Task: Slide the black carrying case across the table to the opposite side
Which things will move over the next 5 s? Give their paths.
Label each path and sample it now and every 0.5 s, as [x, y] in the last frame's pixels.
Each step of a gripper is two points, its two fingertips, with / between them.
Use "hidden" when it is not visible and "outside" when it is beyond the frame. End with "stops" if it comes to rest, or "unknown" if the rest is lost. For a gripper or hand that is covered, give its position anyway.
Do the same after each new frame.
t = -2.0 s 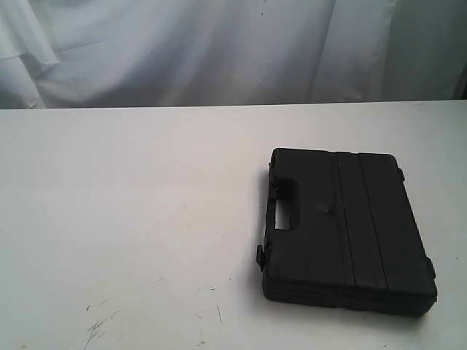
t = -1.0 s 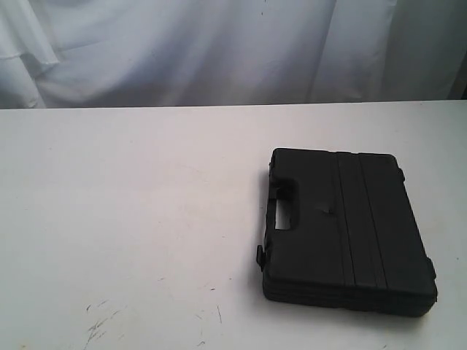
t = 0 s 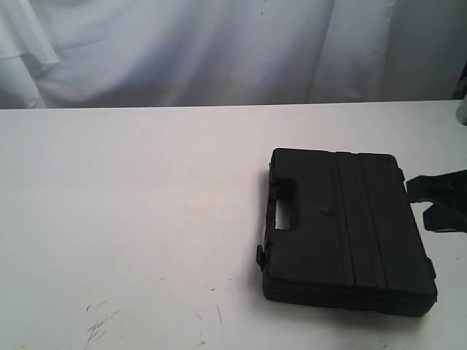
black carrying case: [344, 230] [344, 230] [344, 230] [344, 230] [344, 230] [311, 231] [278, 233] [233, 231] [219, 230] stops
robot's right gripper: [434, 222]/[434, 222] [358, 173]/[358, 173] [281, 183]/[282, 183] [253, 207]/[275, 208] [261, 216]/[282, 218] [251, 232]/[262, 232] [201, 231]/[211, 232] [152, 233]/[163, 234] [144, 233]/[155, 234] [131, 228]/[161, 232] [174, 165]/[176, 165]

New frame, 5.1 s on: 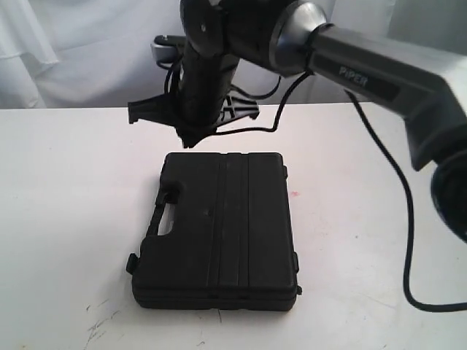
robot's right gripper: [183, 146]/[184, 146] [181, 93]/[181, 93] [253, 83]/[253, 83] [283, 68]/[283, 68] [430, 103]/[430, 103] outside outside outside outside outside outside

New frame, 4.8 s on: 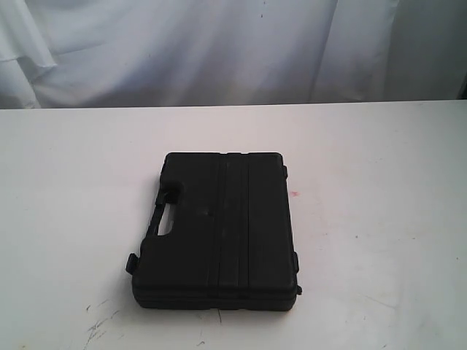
robot's left gripper: outside outside outside outside outside outside outside [12, 118]/[12, 118] [130, 165]/[130, 165] [144, 183]/[166, 182] [146, 211]/[167, 211]

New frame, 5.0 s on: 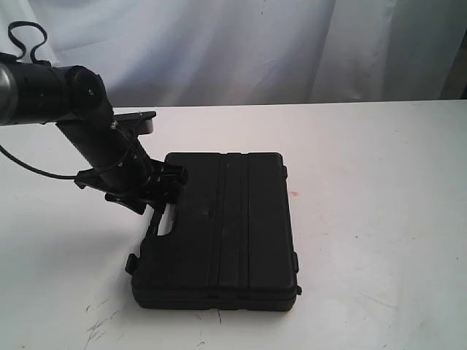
black carrying case: [219, 230] [219, 230] [219, 230] [170, 230] [118, 229] [100, 228] stops
robot's left gripper: [146, 211]/[167, 211] [146, 218]/[167, 217] [149, 232]/[169, 231] [128, 234]/[137, 233] [54, 237]/[64, 236] [36, 234]/[45, 234] [15, 216]/[55, 215] [27, 147]/[27, 147] outside outside outside

